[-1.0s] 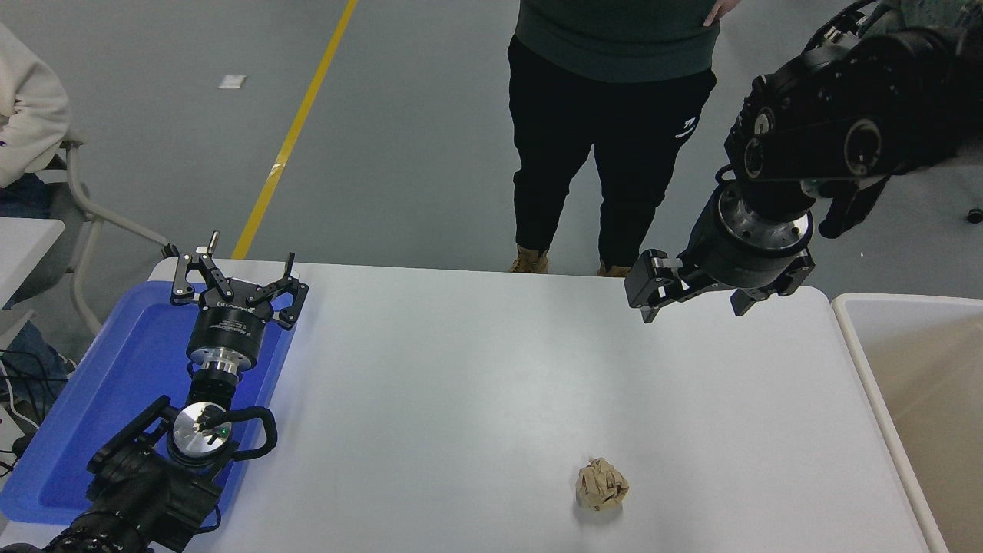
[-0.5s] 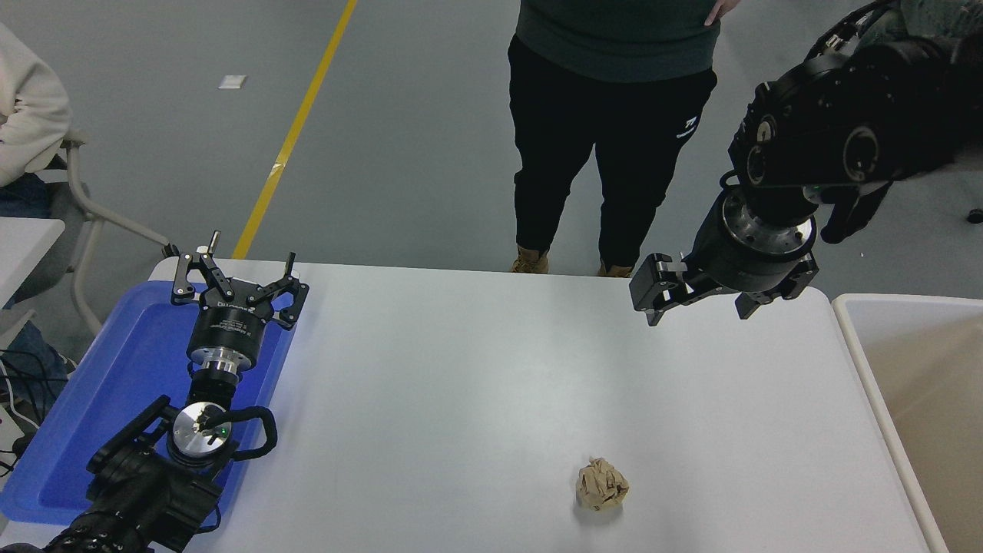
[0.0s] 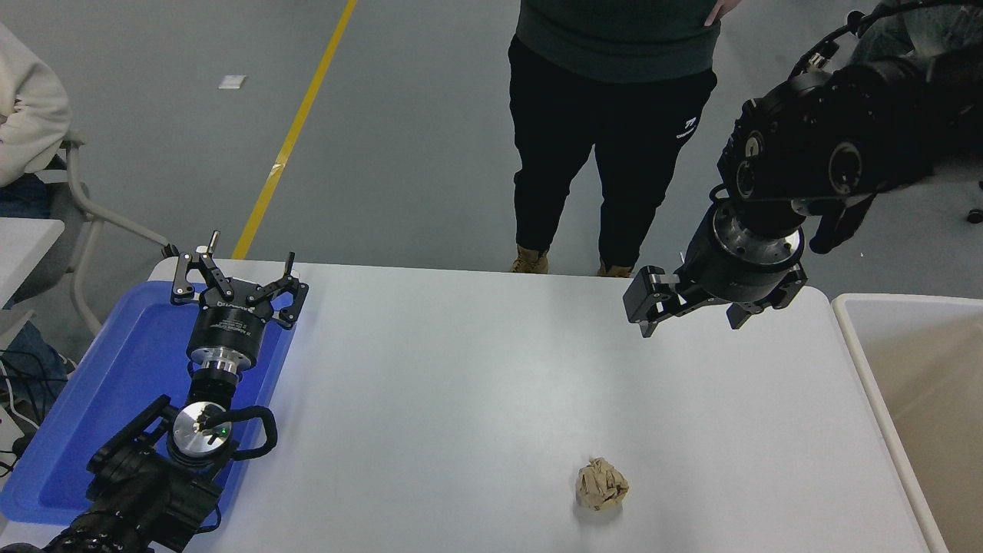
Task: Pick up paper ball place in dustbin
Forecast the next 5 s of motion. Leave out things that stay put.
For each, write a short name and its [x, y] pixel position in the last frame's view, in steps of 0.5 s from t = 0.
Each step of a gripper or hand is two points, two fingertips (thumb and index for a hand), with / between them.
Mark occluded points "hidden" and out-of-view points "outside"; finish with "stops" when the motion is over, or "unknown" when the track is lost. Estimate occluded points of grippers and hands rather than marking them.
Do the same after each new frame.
crumpled brown paper ball: [602, 485] [602, 485] [602, 485] [602, 485] [602, 485] [602, 485] [603, 487] [605, 487] [607, 484] [611, 449] [639, 377]
robot's right gripper: [648, 327]/[729, 320] [616, 369]/[692, 364] [608, 429]/[676, 421] [589, 458]/[654, 453] [569, 467]/[631, 469] [566, 470]/[627, 474] [580, 473]/[639, 476] [591, 478]/[629, 480] [606, 474]/[606, 474] [609, 436]/[609, 436] [636, 361]/[636, 361]

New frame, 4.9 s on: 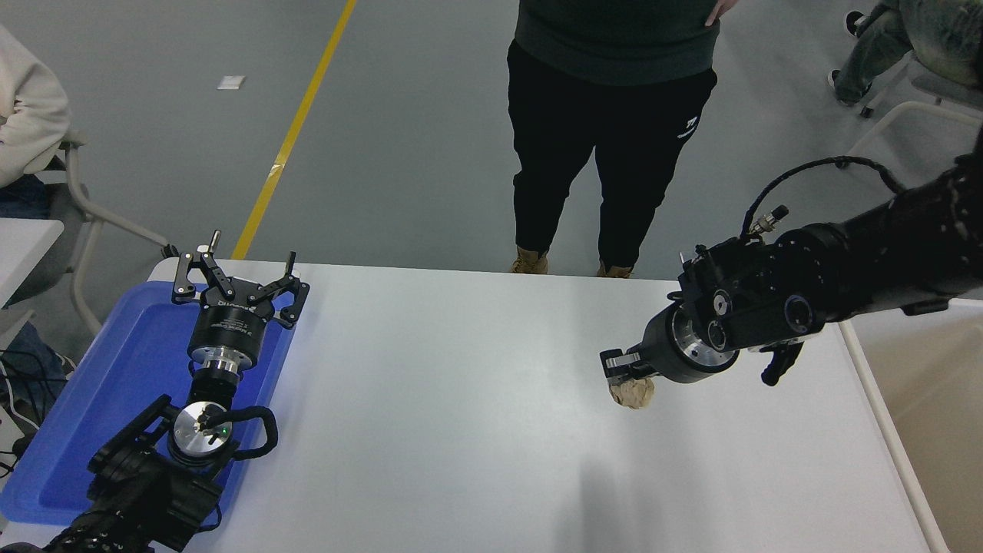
crumpled brown paper ball: [631, 389] [668, 329] [702, 289] [781, 275] [894, 281] [963, 290] hidden hidden hidden hidden hidden
person's hand: [716, 3]/[707, 25] [716, 3]/[707, 25] [720, 2]/[712, 22] outside outside [782, 8]/[765, 34] [780, 7]/[764, 33] [778, 4]/[764, 27] [774, 3]/[761, 25] outside outside
robot's right gripper: [627, 375]/[627, 375] [667, 305]/[667, 305] [698, 266]/[698, 266] [763, 255]/[763, 255] [894, 264]/[894, 264] outside outside outside [981, 379]/outside [937, 333]/outside [870, 252]/[874, 308]

